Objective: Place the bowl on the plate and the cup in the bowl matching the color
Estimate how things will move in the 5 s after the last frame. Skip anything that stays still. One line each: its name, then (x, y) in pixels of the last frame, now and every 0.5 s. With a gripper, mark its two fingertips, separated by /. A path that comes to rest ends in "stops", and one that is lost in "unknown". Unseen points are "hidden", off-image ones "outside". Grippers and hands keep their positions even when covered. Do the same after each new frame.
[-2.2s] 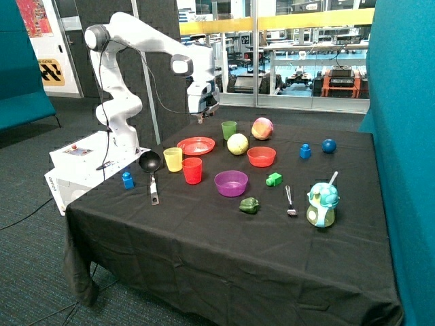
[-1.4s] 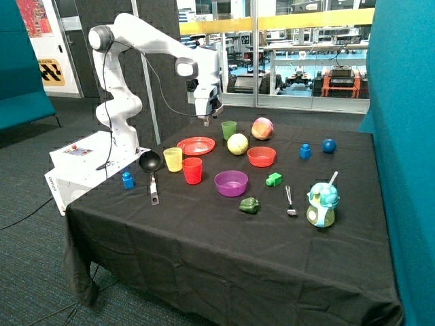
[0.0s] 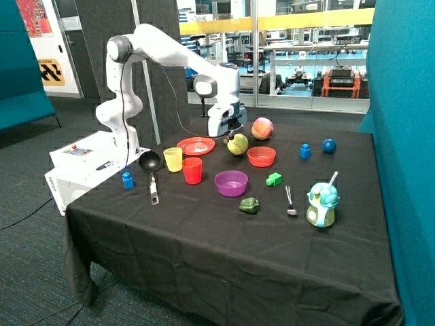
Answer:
red bowl: (262, 156) (262, 156) (262, 156) (262, 156) (262, 156) (262, 156) (262, 156) (262, 156) (260, 156) (256, 156) (253, 156)
gripper: (227, 142)/(231, 140) (235, 145)/(241, 142) (246, 147)/(252, 143) (249, 151)/(255, 147) (251, 154)/(257, 150) (251, 156)/(257, 152) (251, 160)/(257, 155) (250, 164)/(255, 159) (248, 165)/(253, 160) (248, 164)/(249, 162) (247, 163)/(247, 162)

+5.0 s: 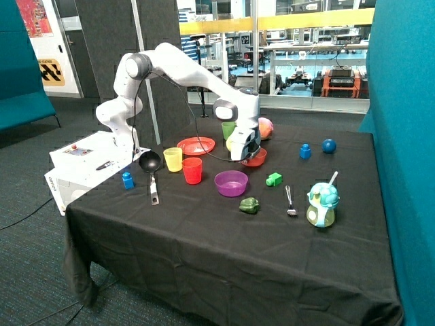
red bowl: (253, 156) (251, 153) (249, 143) (236, 132) (219, 127) (208, 126) (200, 129) (198, 133) (197, 137) stops
gripper: (247, 163)/(247, 162) (246, 158)/(246, 157) (243, 146)/(243, 146) (230, 135)/(230, 135) (215, 130)/(216, 129) (206, 129)/(206, 129) (199, 132)/(199, 132) (196, 137)/(196, 137) (195, 141)/(195, 140) stops

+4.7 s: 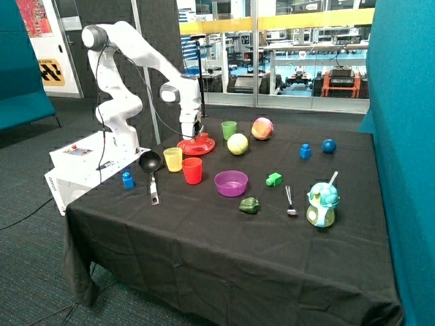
gripper: (194, 142)/(194, 142) (194, 142)/(194, 142) (192, 142)/(193, 142) (192, 143)/(194, 139) (195, 138)/(198, 132) (199, 135)/(203, 130) (201, 136)/(204, 133) (199, 143)/(202, 140) (196, 149)/(199, 145) (192, 154)/(196, 150) (190, 158)/(194, 154)

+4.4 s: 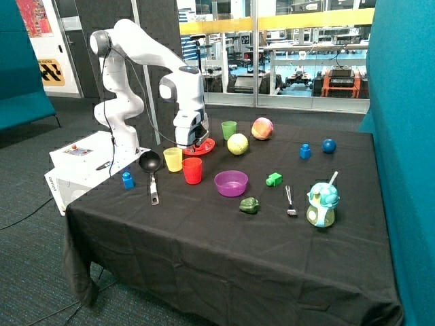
red cup: (192, 170) (192, 170) (192, 170) (192, 170) (192, 170) (193, 170) (195, 170) (194, 171) (196, 168) (200, 159) (203, 146)
gripper: (193, 152)/(196, 149) (190, 157)/(194, 153) (190, 159)/(193, 156) (192, 161)/(195, 157) (194, 162)/(197, 159) (198, 163)/(200, 160) (198, 163)/(199, 162) (197, 164)/(197, 163) (198, 162)/(198, 162) (203, 151)/(203, 151) (204, 137)/(204, 137)

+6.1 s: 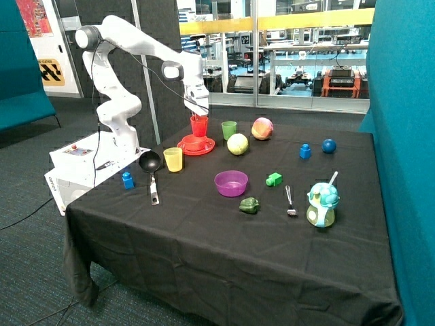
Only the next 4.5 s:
red cup: (199, 126) (197, 130) (196, 133) (195, 135) stops
gripper: (197, 121)/(197, 121) (196, 123)/(195, 123) (194, 128)/(194, 128) (193, 130)/(193, 130) (194, 131)/(194, 131) (196, 132)/(193, 130) (199, 129)/(195, 126) (200, 125)/(196, 121) (195, 125)/(193, 121) (188, 128)/(187, 125)

